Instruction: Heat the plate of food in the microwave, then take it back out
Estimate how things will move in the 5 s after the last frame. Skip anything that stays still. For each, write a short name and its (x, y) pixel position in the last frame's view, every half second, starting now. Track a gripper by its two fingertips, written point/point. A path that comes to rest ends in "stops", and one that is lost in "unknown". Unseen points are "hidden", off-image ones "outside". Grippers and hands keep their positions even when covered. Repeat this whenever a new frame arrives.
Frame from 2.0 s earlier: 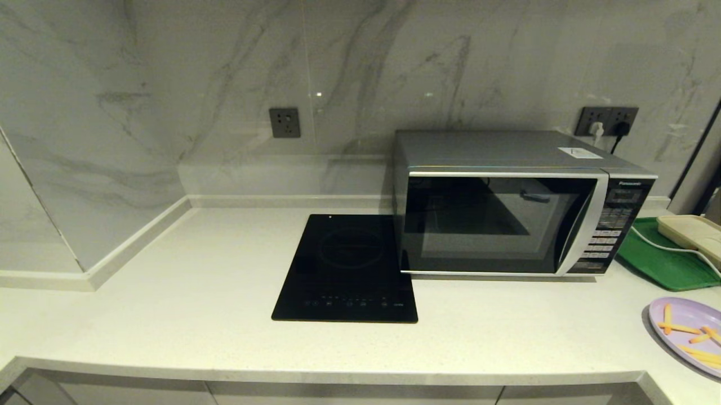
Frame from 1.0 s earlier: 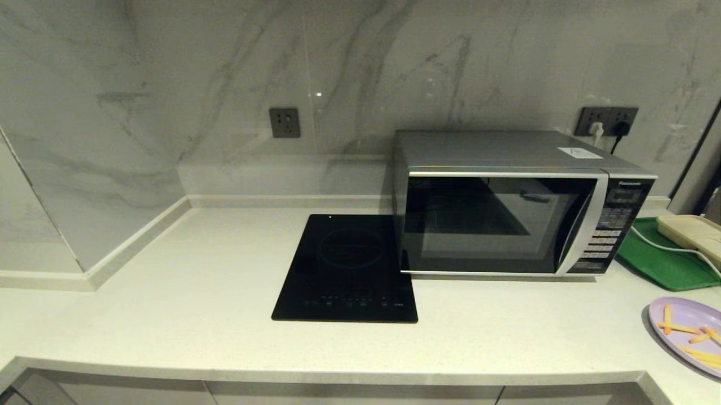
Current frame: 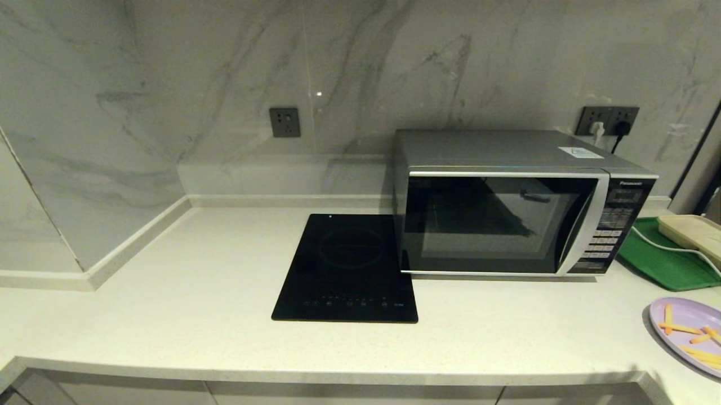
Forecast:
robot's right gripper: outside (714, 231)/outside (648, 232)/outside (572, 228)/(630, 236) (554, 230)/(605, 239) (563, 223)/(614, 234) (581, 218)/(631, 233) (583, 225)/(633, 240) (590, 230)/(623, 240) (594, 232)/(618, 240) (597, 232)/(605, 235)

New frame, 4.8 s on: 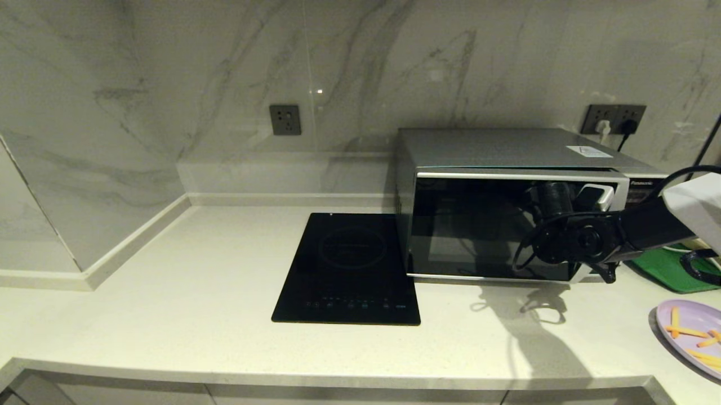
robot's right gripper: (601, 234)/(609, 236) (593, 233)/(594, 234) (566, 249)/(568, 250) (598, 217)/(600, 217) (607, 91)/(608, 92) (576, 150)/(577, 151) (581, 158)/(581, 159) (579, 165)/(580, 166) (582, 168)/(582, 169) (593, 173)/(593, 174) (643, 162)/(644, 164)

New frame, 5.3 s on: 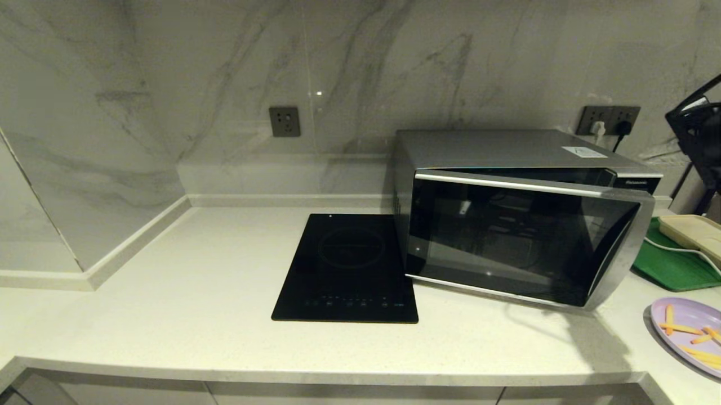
microwave door with silver handle: (516, 240) (516, 240) (519, 246) (523, 260) (516, 281) (487, 297) (451, 304) (430, 305) (431, 305) (437, 305) (437, 305)
robot's right gripper: (637, 154)/(638, 156) (603, 170)/(603, 172) (601, 186)/(602, 187) (636, 217)/(637, 218) (654, 257)/(656, 258) (678, 292)/(680, 293) (662, 298)/(663, 298) (624, 277)/(626, 278) (716, 299)/(719, 301) outside outside

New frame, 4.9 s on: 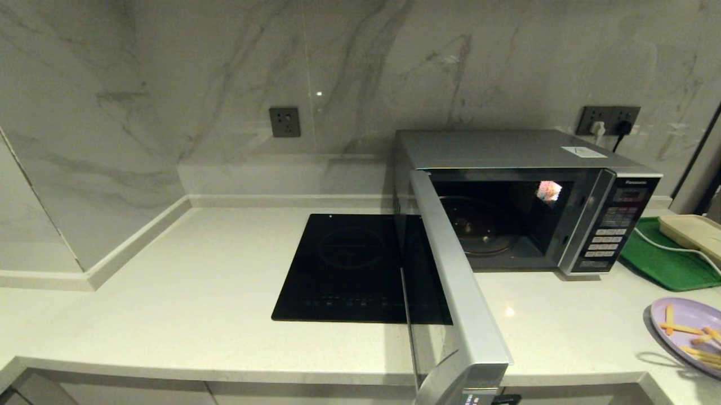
purple plate of fries: (701, 336) (701, 336) (701, 336) (701, 336) (701, 336) (701, 336) (701, 338) (703, 337) (702, 334) (688, 329) (673, 325)

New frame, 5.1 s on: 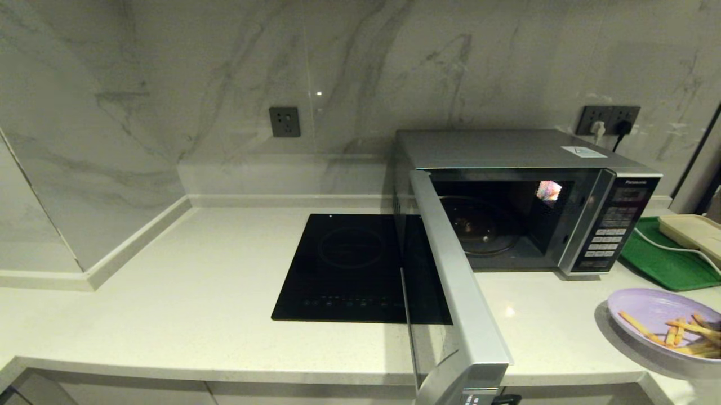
purple plate of fries: (671, 324) (607, 301) (551, 274) (511, 241) (487, 228) (473, 220) (469, 219) (464, 218) (463, 219) stops
robot's right gripper: outside (675, 333)/(676, 334) (593, 294)/(595, 295) (551, 262)/(552, 263) (519, 248)/(520, 249) (506, 238)/(507, 239) (505, 234)/(505, 235) (498, 232)/(498, 233) (496, 234)/(497, 235) (497, 237)/(498, 238) (494, 232)/(501, 243)

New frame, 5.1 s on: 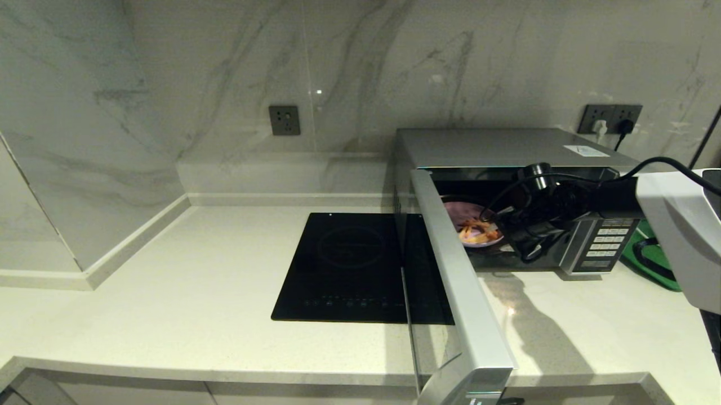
microwave door with silver handle: (437, 305) (437, 305) (437, 305) (437, 305) (437, 305) (437, 305) (437, 305) (437, 305) (439, 305) (459, 302) (483, 298)
robot's right gripper: (492, 228)/(503, 244) (495, 215)/(513, 242) (515, 230)/(537, 258) (559, 250)/(561, 251) (664, 265)/(666, 266) (604, 248)/(606, 247) (497, 337)/(499, 334) (427, 372)/(429, 370) (412, 335)/(414, 333) (436, 312)/(438, 311) (516, 273)/(518, 273)

